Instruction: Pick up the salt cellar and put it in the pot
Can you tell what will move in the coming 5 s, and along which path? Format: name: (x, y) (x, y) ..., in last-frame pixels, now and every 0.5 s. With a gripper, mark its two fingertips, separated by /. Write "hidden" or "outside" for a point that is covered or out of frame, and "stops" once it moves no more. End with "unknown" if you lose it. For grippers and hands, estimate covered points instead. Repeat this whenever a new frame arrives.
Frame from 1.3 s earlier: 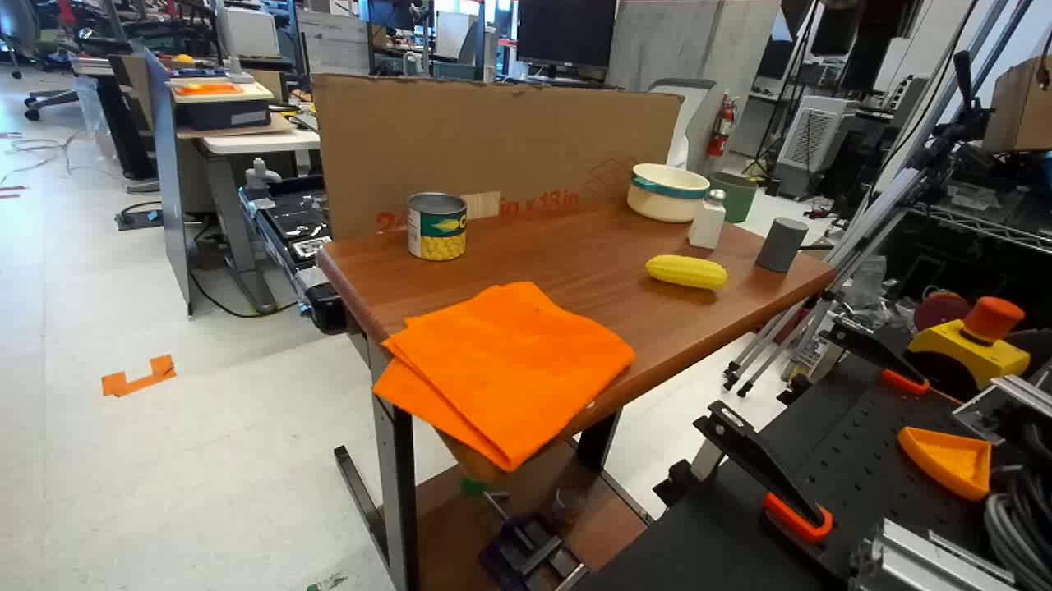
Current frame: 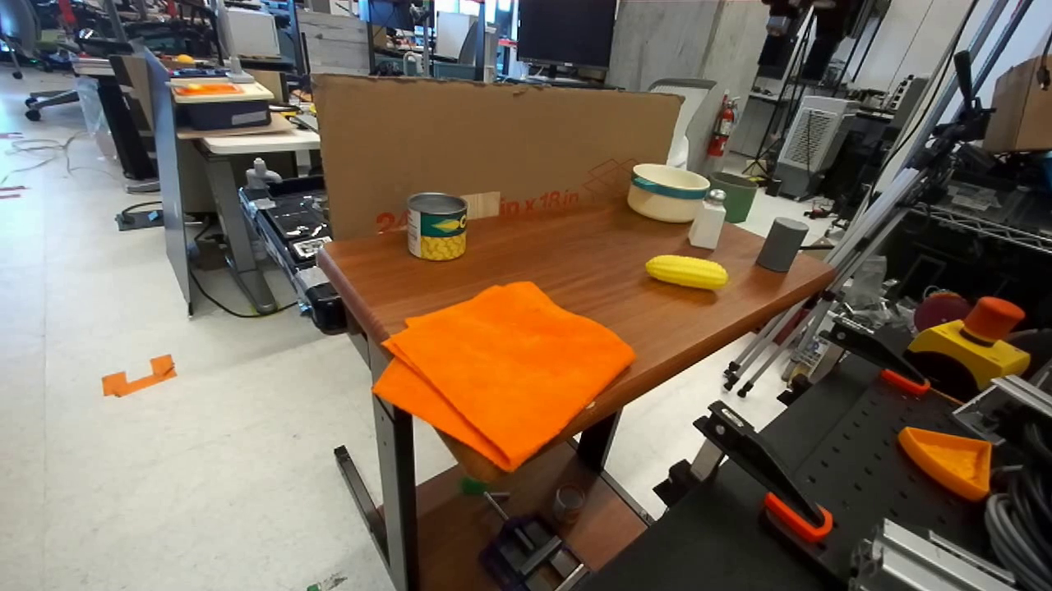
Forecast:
white salt shaker: (707, 220) (707, 220) (707, 220) (707, 219) (706, 217) (710, 198) (716, 142) (702, 105) (682, 120) (670, 153) (668, 177)
gripper: (810, 80)/(772, 69) (778, 115)/(739, 113) (748, 167)/(710, 172) (739, 198)/(703, 210) (727, 214)/(706, 224) (721, 203)/(701, 210) (735, 134)/(713, 135) (720, 99)/(695, 98) (697, 114)/(672, 116) (683, 152)/(658, 157) (683, 178)/(658, 184)

